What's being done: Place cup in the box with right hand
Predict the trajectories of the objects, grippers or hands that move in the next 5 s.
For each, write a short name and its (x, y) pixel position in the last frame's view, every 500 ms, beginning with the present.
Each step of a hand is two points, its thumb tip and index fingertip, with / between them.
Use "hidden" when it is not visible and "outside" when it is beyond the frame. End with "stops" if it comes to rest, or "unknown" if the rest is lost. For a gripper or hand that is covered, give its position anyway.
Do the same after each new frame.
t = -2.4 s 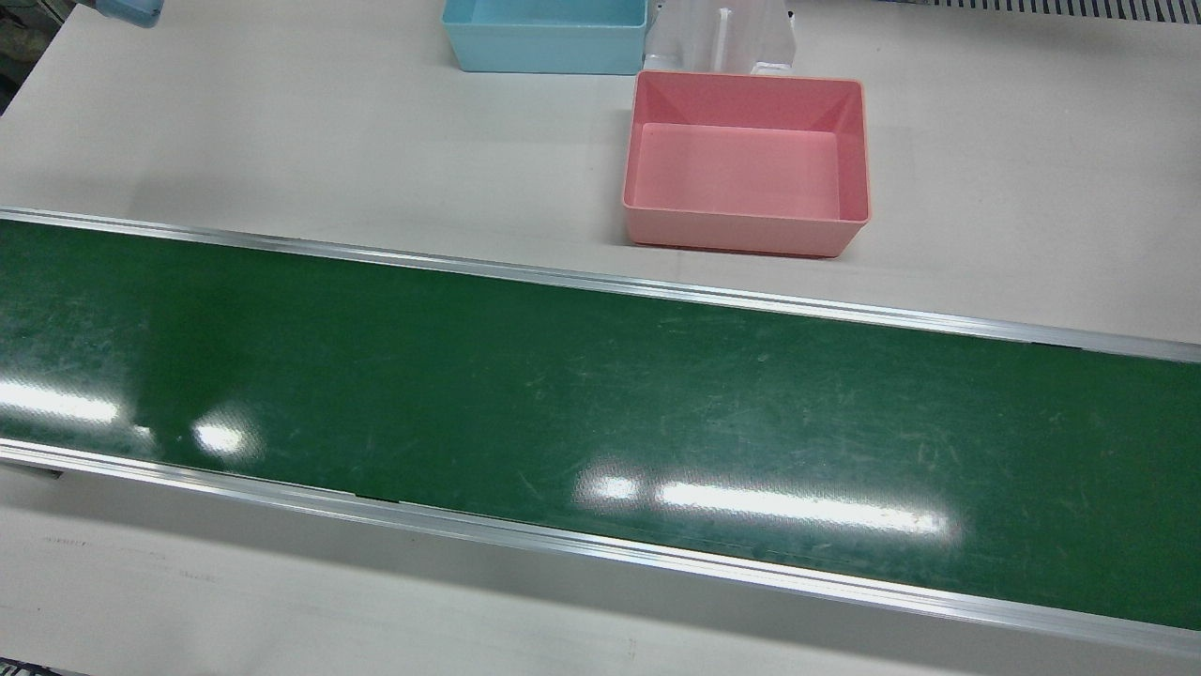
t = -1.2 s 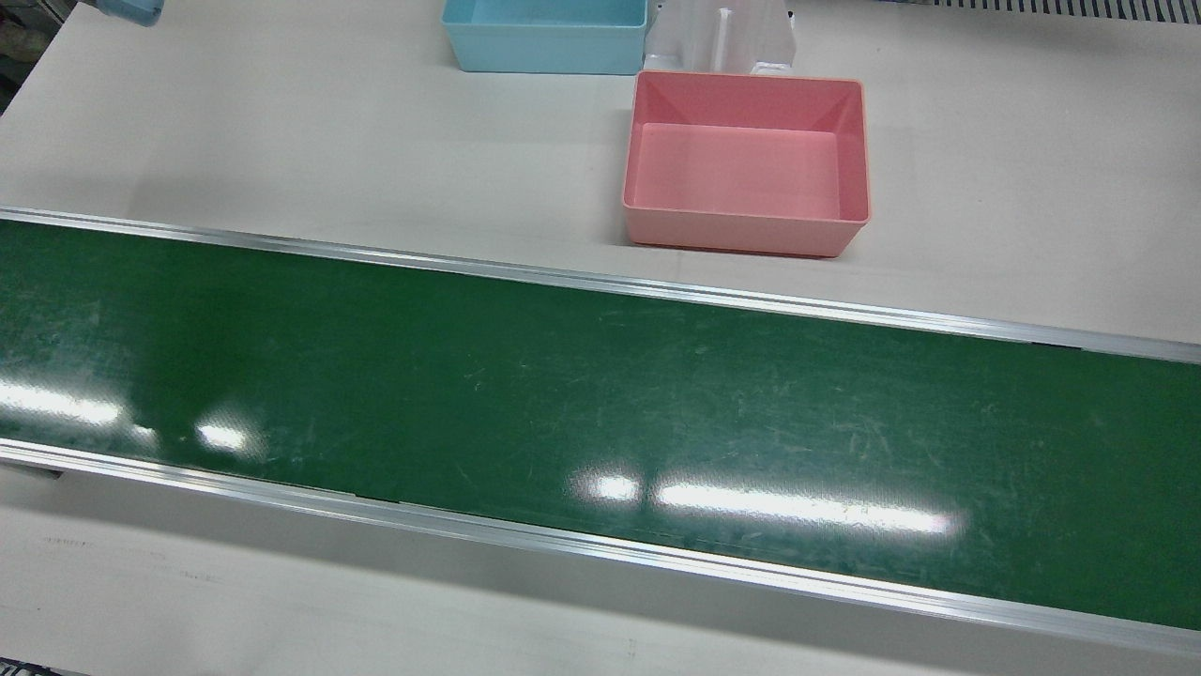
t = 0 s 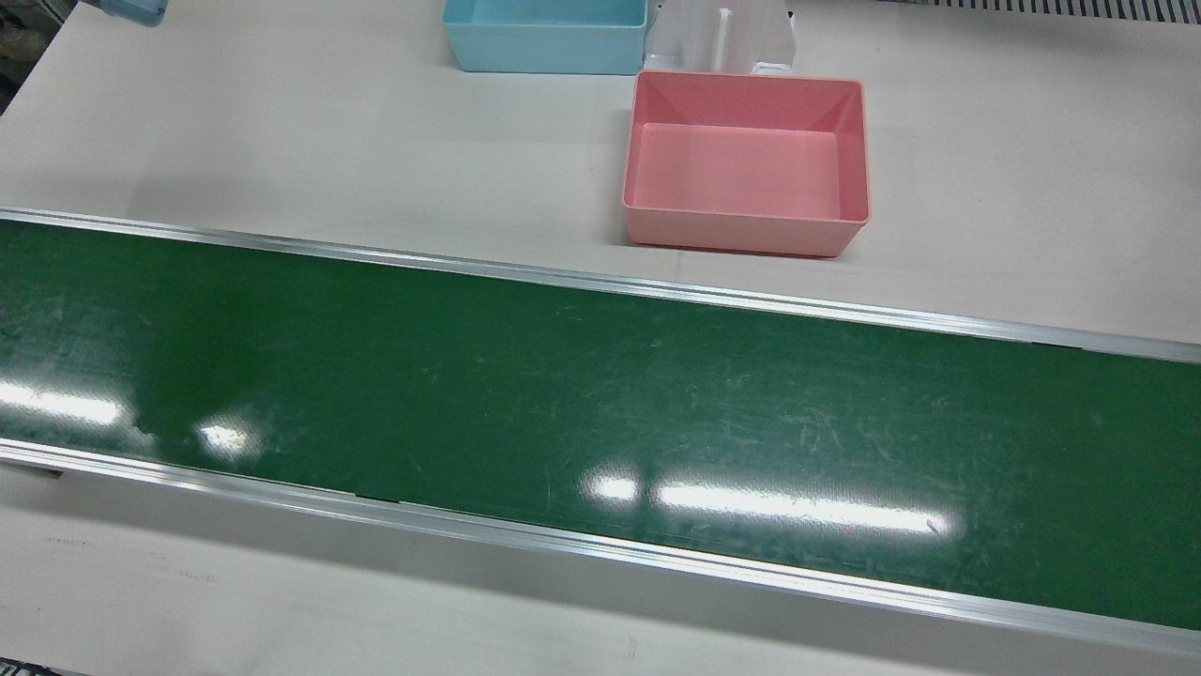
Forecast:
light blue plastic cup: hidden hidden hidden hidden hidden hidden (1197, 488) (1195, 483) (1192, 474) (1182, 467) (1167, 462)

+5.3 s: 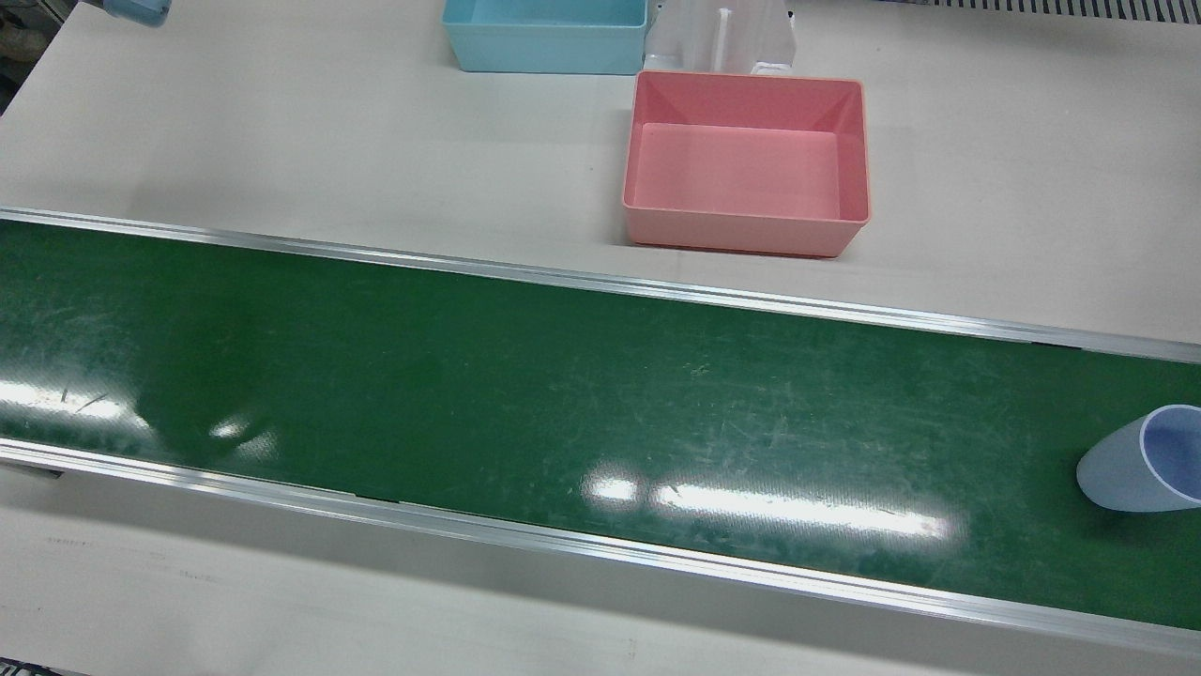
light blue plastic cup: (1158, 458) (1131, 454) (1104, 450) (1071, 446) (1039, 442) (1010, 438) (984, 434) (958, 430) (932, 426) (904, 422) (877, 418)

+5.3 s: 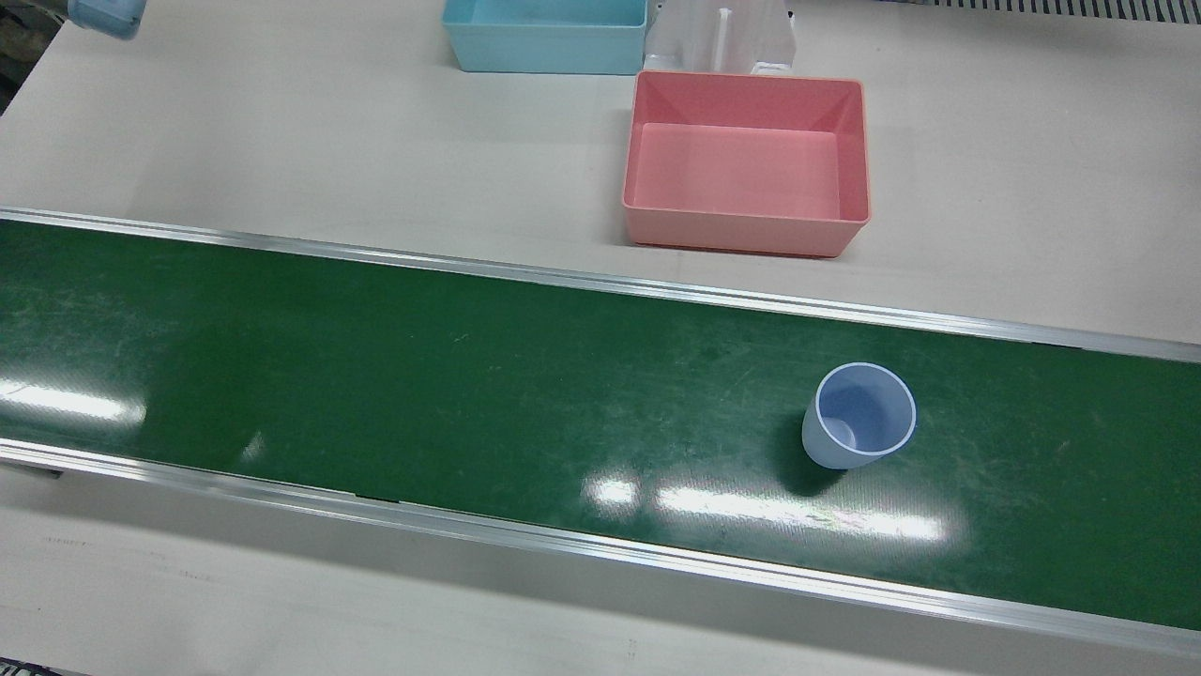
light blue plastic cup: (859, 415) (842, 413) (822, 411) (785, 406) (750, 401) (722, 396) (697, 393) (675, 390) (652, 387) (628, 385) (594, 380)
five-fingered robot hand: outside outside outside outside (71, 342)/(84, 355) (86, 345)/(97, 358) (89, 338)/(100, 352) (84, 325)/(94, 340) stops

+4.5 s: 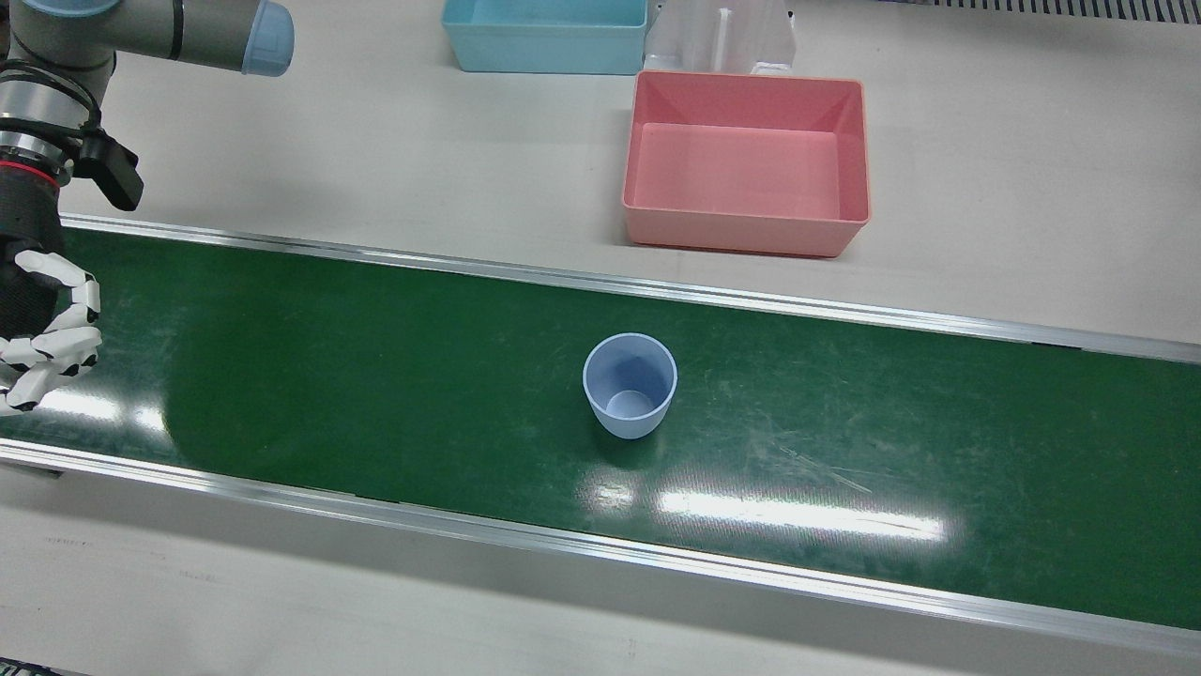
light blue plastic cup: (629, 385) (595, 380) (563, 375) (544, 373) (522, 371) (490, 366) (462, 362) (436, 359) (416, 357) (395, 354) (370, 351)
five-fingered robot hand: (90, 321)/(99, 334) (92, 323)/(101, 338) (94, 325)/(104, 342) (99, 328)/(109, 345) (106, 333)/(116, 348) (121, 342)/(132, 353) (170, 315)/(142, 385) (245, 262)/(148, 439) (285, 259)/(204, 441) (316, 260)/(257, 439) (335, 254)/(286, 437)

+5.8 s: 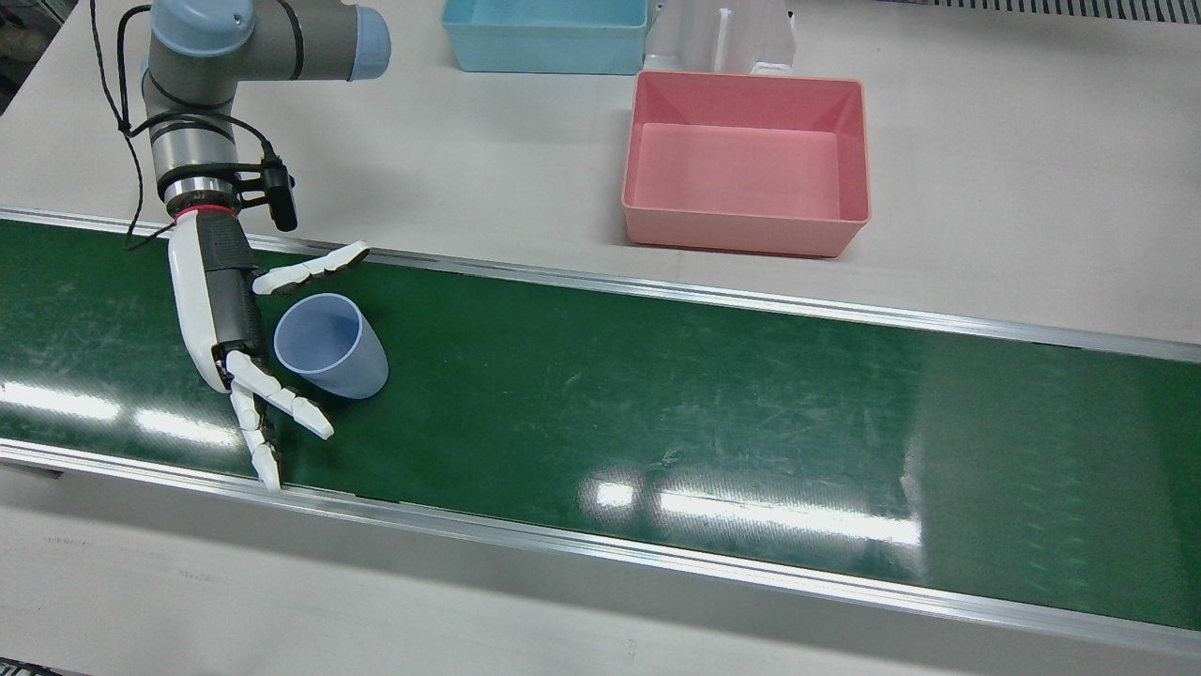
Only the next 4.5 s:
light blue plastic cup: (330, 346) (324, 335) (317, 325) (341, 277) (410, 171) (486, 101) (582, 76) (690, 80) (736, 97) (782, 114)
five-fingered robot hand: (364, 246)/(330, 434) (369, 266)/(343, 402) (374, 286)/(356, 370) (397, 256)/(396, 307) (445, 149)/(475, 198) (510, 79)/(557, 121) (600, 56)/(648, 90) (693, 55)/(736, 90) (683, 34)/(738, 86) (673, 13)/(740, 82)

